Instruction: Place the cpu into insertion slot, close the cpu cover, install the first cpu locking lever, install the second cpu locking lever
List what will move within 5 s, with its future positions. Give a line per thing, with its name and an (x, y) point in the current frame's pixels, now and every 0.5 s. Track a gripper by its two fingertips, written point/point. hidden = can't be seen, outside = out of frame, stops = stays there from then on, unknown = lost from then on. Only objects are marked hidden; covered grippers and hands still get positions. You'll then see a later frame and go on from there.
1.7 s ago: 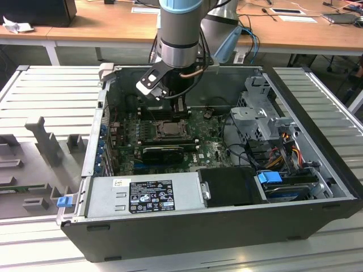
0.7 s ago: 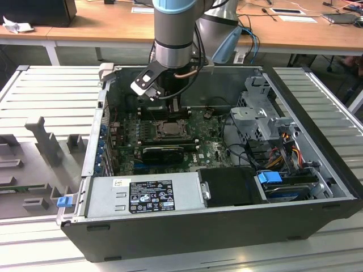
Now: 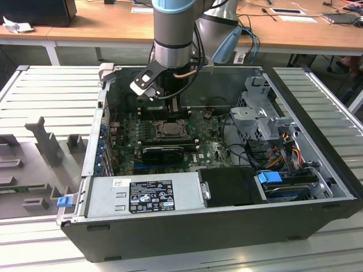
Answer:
gripper: (171, 122)/(171, 122) (171, 120)/(171, 120) (171, 118)/(171, 118) (171, 118)/(171, 117) (171, 117)/(171, 117) (171, 116)/(171, 116) (172, 114)/(171, 113) stops

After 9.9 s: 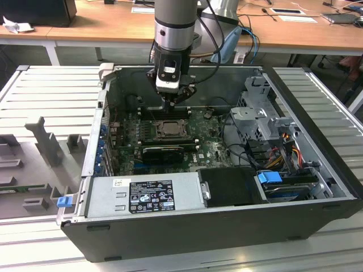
gripper: (169, 112)/(169, 111) (169, 112)/(169, 112) (169, 112)/(169, 112) (169, 113)/(169, 113) (169, 113)/(168, 113) (168, 113)/(168, 113) (166, 114)/(165, 114) (162, 114)/(162, 114) (162, 114)/(162, 114) (158, 114)/(157, 114) (151, 115)/(151, 115)

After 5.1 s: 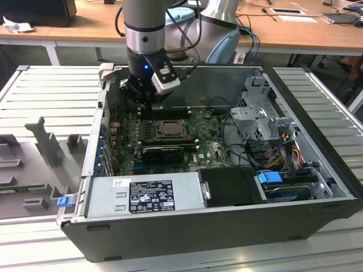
metal CPU locking lever: (153, 116) (153, 116) (153, 116) (153, 116) (154, 115) (156, 114) (157, 113) (168, 116) stops
gripper: (150, 115)/(150, 115) (143, 115)/(142, 115) (141, 113)/(141, 113) (141, 110)/(141, 110) (141, 108)/(141, 108) (144, 108)/(144, 108) (153, 108)/(153, 108) (160, 108)/(160, 108) (162, 107)/(162, 107) (164, 109)/(164, 109) (167, 111)/(166, 111)

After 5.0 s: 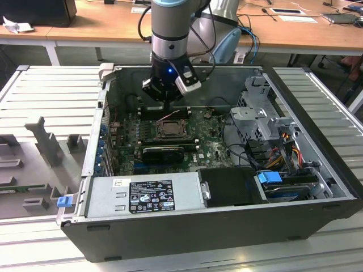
gripper: (167, 111)/(166, 111) (168, 112)/(168, 112) (170, 113)/(170, 113) (173, 114)/(172, 114) (174, 115)/(174, 115) (175, 116)/(175, 116) (176, 117)/(175, 117) stops

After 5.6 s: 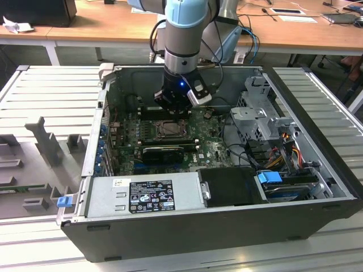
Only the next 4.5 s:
gripper: (176, 120)/(176, 120) (176, 118)/(176, 118) (176, 116)/(176, 116) (176, 117)/(176, 117) (176, 117)/(176, 117) (176, 117)/(176, 117) (176, 117)/(176, 117) (177, 113)/(176, 113) stops

